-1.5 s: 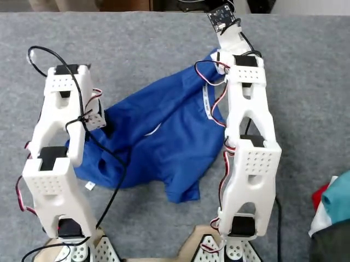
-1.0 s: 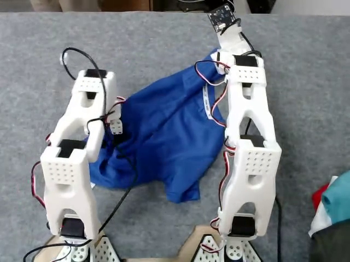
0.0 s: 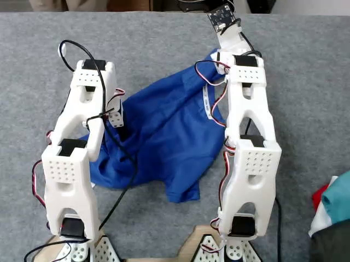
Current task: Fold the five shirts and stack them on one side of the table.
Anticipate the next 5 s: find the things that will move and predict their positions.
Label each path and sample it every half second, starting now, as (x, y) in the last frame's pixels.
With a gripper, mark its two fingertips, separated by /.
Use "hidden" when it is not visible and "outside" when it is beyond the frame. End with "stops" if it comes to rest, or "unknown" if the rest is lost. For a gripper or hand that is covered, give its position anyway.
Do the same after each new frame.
left gripper: (125, 139)/(112, 140) (121, 140)/(111, 140) (118, 140)/(111, 140) (120, 132)/(112, 132) (124, 123)/(113, 123) (127, 115)/(113, 115) (128, 115)/(111, 114) (125, 119)/(106, 116) (121, 126)/(102, 120) (122, 126)/(106, 122) (121, 123)/(110, 121)

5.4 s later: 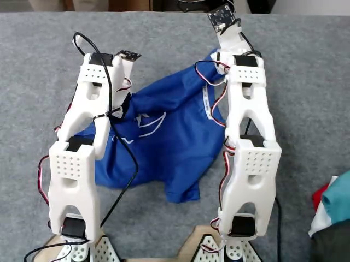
blue T-shirt: (160, 133) (157, 108) (153, 82) (150, 57) (182, 132) (149, 141) (131, 158) (129, 163) (129, 163) (129, 163) (131, 161)
left gripper: (120, 121)/(114, 120) (82, 93)/(76, 92) (44, 64)/(39, 65) (5, 35)/(1, 37) outside (13, 70)/(10, 74) (64, 84)/(60, 86) (78, 91)/(74, 93) (80, 95)/(75, 97) (81, 98)/(77, 100) (81, 99)/(76, 101)
right gripper: (220, 67)/(224, 65) outside outside outside outside (253, 22)/(261, 20) (226, 24)/(236, 22) (200, 47)/(210, 45) (176, 75)/(187, 72) (158, 96)/(167, 93) (166, 85)/(171, 83)

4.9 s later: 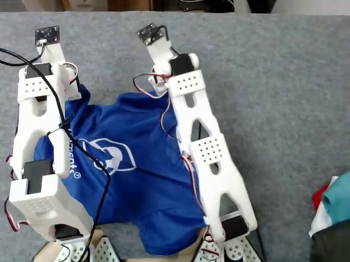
blue T-shirt: (130, 163) (137, 153) (163, 132) (182, 117) (179, 125) (176, 122) (179, 130) (180, 144) (180, 153) (180, 157) (180, 158)
left gripper: (81, 98)/(77, 100) (80, 102)/(76, 104) (71, 86)/(66, 89) (64, 74)/(59, 77) (75, 75)/(70, 76) (106, 69)/(102, 69) (110, 88)/(106, 89) (109, 115)/(105, 116) (107, 131)/(103, 132) (106, 145)/(102, 147) (100, 151)/(95, 152)
right gripper: (162, 93)/(167, 91) (183, 54)/(188, 51) (236, 28)/(243, 26) (274, 8)/(282, 6) (249, 8)/(255, 6) (229, 19)/(234, 17) (239, 44)/(244, 43) (235, 84)/(239, 82) (227, 135)/(232, 133) (227, 183)/(231, 181) (232, 198)/(236, 194)

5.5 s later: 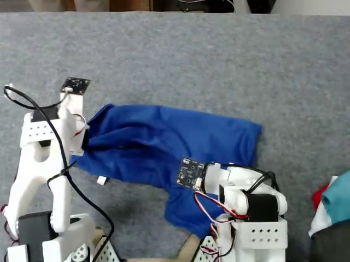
left gripper: (86, 148)/(81, 150) (80, 149)/(75, 151) (90, 158)/(74, 157) (116, 166)/(101, 163) (116, 177)/(101, 171) (116, 177)/(101, 171) (116, 177)/(101, 171) (116, 177)/(101, 171) (116, 177)/(101, 171) (108, 163)/(93, 161) (109, 130)/(94, 134)
right gripper: (241, 198)/(243, 193) (244, 196)/(246, 192) (245, 185)/(256, 156) (213, 178)/(220, 156) (206, 178)/(212, 161) (206, 176)/(213, 164) (207, 177)/(212, 171) (204, 192)/(208, 186) (201, 207)/(203, 201) (201, 203)/(203, 192) (216, 164)/(223, 148)

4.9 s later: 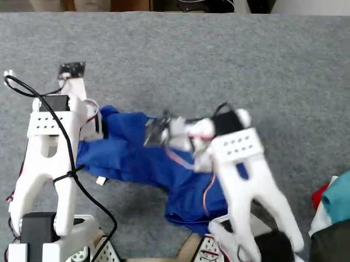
blue T-shirt: (176, 163) (176, 163) (177, 161) (177, 160) (177, 160) (177, 160) (176, 159) (175, 158) (175, 158) (175, 158) (177, 151)
left gripper: (106, 136)/(91, 139) (122, 106)/(106, 113) (121, 105)/(106, 111) (123, 107)/(110, 111) (126, 110)/(114, 111) (124, 109)/(115, 110) (109, 104)/(101, 105) (89, 99)/(81, 102) (103, 87)/(92, 90) (108, 130)/(98, 127) (114, 123)/(104, 121)
right gripper: (214, 168)/(220, 151) (221, 146)/(234, 135) (240, 138)/(252, 130) (246, 135)/(257, 127) (249, 132)/(259, 126) (251, 133)/(260, 127) (251, 134)/(260, 129) (251, 133)/(260, 128) (257, 110)/(267, 105) (241, 146)/(252, 138) (236, 139)/(247, 131)

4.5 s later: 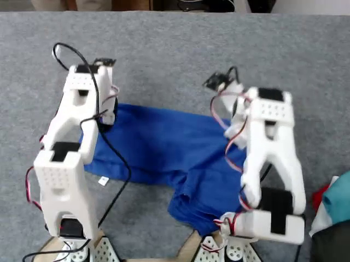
blue T-shirt: (175, 158) (177, 151) (178, 143) (180, 136) stops
left gripper: (108, 130)/(98, 127) (114, 123)/(104, 121) (118, 113)/(109, 113) (117, 95)/(109, 95) (112, 102)/(104, 102) (97, 111)/(89, 110) (94, 137)/(83, 139) (95, 167)/(84, 170) (94, 170)/(83, 173) stops
right gripper: (241, 146)/(252, 138) (236, 139)/(247, 131) (233, 130)/(244, 123) (232, 113)/(243, 106) (233, 104)/(244, 98) (225, 134)/(235, 124) (215, 194)/(220, 178) (209, 202)/(214, 187) (213, 199)/(218, 184) (212, 198)/(216, 187) (211, 196)/(215, 189)

